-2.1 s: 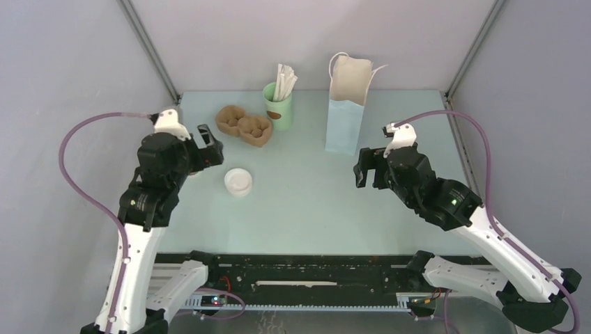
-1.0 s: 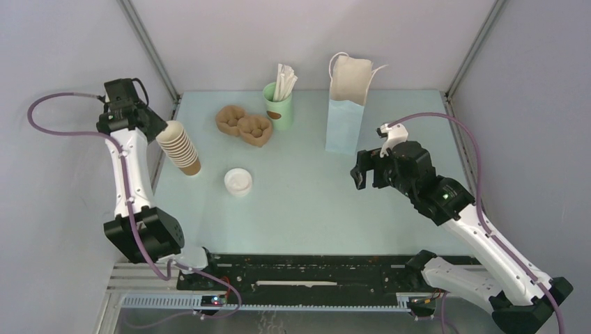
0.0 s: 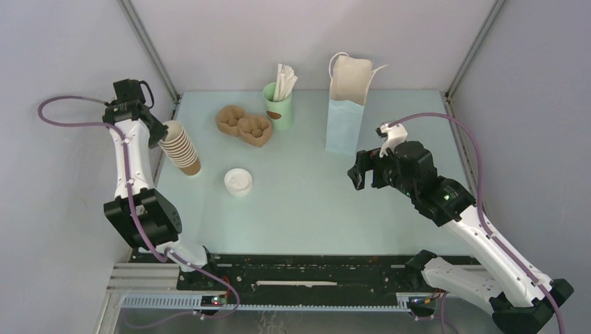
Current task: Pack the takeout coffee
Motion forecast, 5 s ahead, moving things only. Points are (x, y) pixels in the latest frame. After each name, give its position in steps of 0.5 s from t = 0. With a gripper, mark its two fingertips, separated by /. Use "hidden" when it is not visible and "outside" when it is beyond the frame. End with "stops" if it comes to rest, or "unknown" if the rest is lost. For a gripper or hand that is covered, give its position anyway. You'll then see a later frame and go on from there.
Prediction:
brown paper cup: (175, 137) (175, 137) (175, 137) (175, 137) (175, 137) (175, 135) (172, 125) (220, 132) (302, 185) (314, 192) (315, 193)
robot's left gripper: (157, 144)/(161, 140) (157, 143)/(160, 139) (157, 140)/(159, 138) (156, 141)/(159, 139) (158, 141)/(159, 140) (158, 140)/(158, 140) (152, 130)/(152, 130) (206, 113)/(206, 113) (295, 182)/(295, 182) (303, 183)/(303, 183) (256, 171)/(276, 171)
robot's right gripper: (349, 172)/(375, 164) (348, 173)/(374, 165) (348, 173)/(374, 165) (348, 173)/(374, 165) (348, 174)/(374, 165) (348, 174)/(373, 165) (348, 174)/(373, 165) (349, 172)/(375, 164) (361, 170)/(388, 163) stops

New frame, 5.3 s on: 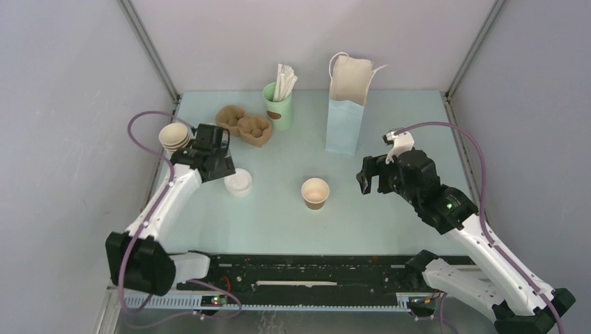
white plastic lid: (238, 180) (238, 180) (238, 180) (238, 180) (238, 180) (266, 168) (294, 157) (321, 145) (324, 149) stops
robot's left gripper: (210, 177)/(229, 172) (218, 184)/(226, 182) (221, 181)/(224, 181) (223, 181)/(225, 181) (224, 180)/(224, 180) (228, 155)/(228, 155) (310, 144)/(310, 144) (320, 143)/(320, 143) (321, 147)/(321, 147) stops
robot's right gripper: (358, 176)/(384, 169) (358, 176)/(385, 169) (358, 177)/(384, 170) (357, 178)/(384, 170) (357, 178)/(384, 170) (354, 179)/(380, 172) (329, 173)/(341, 164) (333, 163)/(336, 152) (332, 158)/(332, 154) (328, 153)/(327, 155) (328, 152)/(326, 155)

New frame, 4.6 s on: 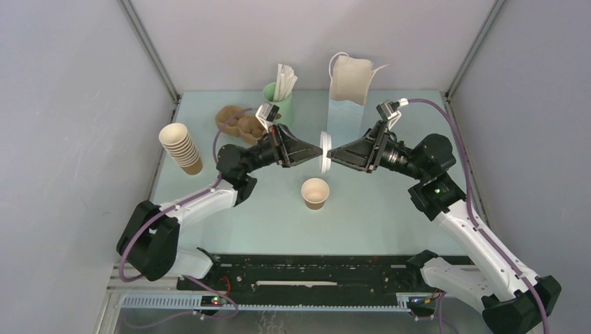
white plastic lid: (326, 152) (323, 153) (322, 154) (320, 155) (322, 156) (325, 158) (321, 159) (313, 160) (309, 161) (305, 157) (299, 160)
robot's left gripper: (323, 150)/(323, 150) (323, 151)/(323, 151) (323, 152)/(323, 152) (323, 154)/(323, 154) (322, 156)/(322, 156) (321, 159)/(321, 159) (308, 150)/(308, 150) (300, 160)/(300, 160) (297, 161)/(297, 161) (290, 154)/(290, 154) (284, 160)/(284, 160)
robot's right gripper: (328, 152)/(327, 155) (327, 152)/(326, 155) (327, 153)/(326, 156) (326, 154)/(326, 156) (327, 156)/(328, 157) (326, 157)/(328, 158) (336, 167)/(348, 162) (321, 165)/(335, 157) (319, 164)/(330, 160) (312, 161)/(327, 156) (313, 152)/(326, 148)

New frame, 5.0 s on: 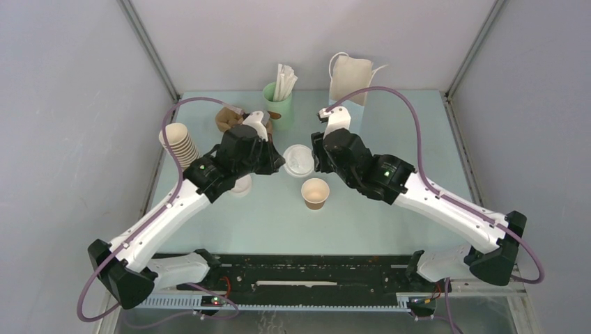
robot's left gripper: (284, 160)/(284, 160) (283, 162)/(283, 162) (281, 164)/(281, 164) (277, 162)/(284, 162) (269, 151)/(286, 149) (289, 152)/(299, 149) (291, 156)/(299, 153) (287, 153)/(295, 150) (288, 152)/(292, 150) (285, 151)/(288, 150) (299, 164)/(303, 166)
robot's right gripper: (313, 153)/(326, 149) (305, 156)/(314, 152) (308, 154)/(310, 154) (310, 159)/(310, 159) (315, 150)/(315, 150) (309, 150)/(309, 150) (309, 150)/(309, 150) (310, 150)/(310, 150) (309, 150)/(309, 150) (315, 150)/(320, 152) (350, 163)/(359, 164)

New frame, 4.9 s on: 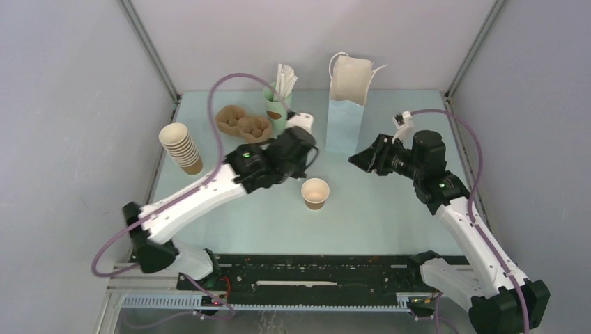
robot's left gripper: (298, 161)/(302, 162) (305, 169)/(309, 172) (308, 173)/(312, 176) (312, 176)/(316, 180) (312, 178)/(318, 183) (315, 181)/(321, 186) (318, 185)/(324, 190) (320, 186)/(327, 192) (320, 186)/(329, 194) (318, 184)/(334, 196) (271, 172)/(294, 170)
robot's right gripper: (349, 158)/(358, 159) (346, 182)/(354, 184) (341, 185)/(348, 188) (334, 187)/(339, 190) (326, 190)/(330, 193) (327, 190)/(330, 193) (327, 189)/(329, 192) (327, 189)/(330, 192) (329, 189)/(331, 192) (339, 187)/(345, 191) (325, 194)/(341, 199)

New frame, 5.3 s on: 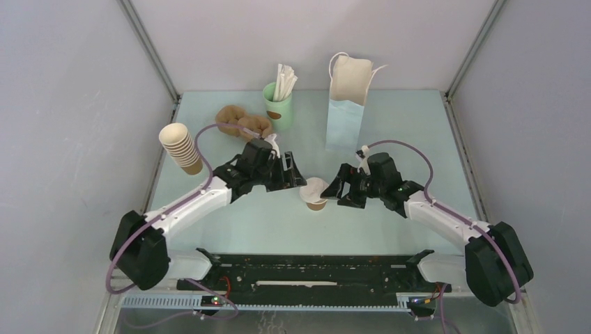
robot's left gripper: (289, 185)/(305, 182) (296, 182)/(308, 178) (301, 184)/(310, 181) (304, 187)/(312, 184) (301, 189)/(311, 186) (300, 189)/(310, 186) (301, 189)/(309, 187) (295, 189)/(307, 186) (300, 187)/(309, 185) stops
robot's right gripper: (322, 195)/(337, 202) (320, 190)/(334, 197) (318, 188)/(331, 194) (318, 189)/(330, 195) (317, 187)/(330, 193) (318, 189)/(330, 194) (320, 191)/(328, 194) (321, 191)/(328, 194) (321, 191)/(329, 193) (321, 191)/(331, 193) (311, 189)/(330, 180)

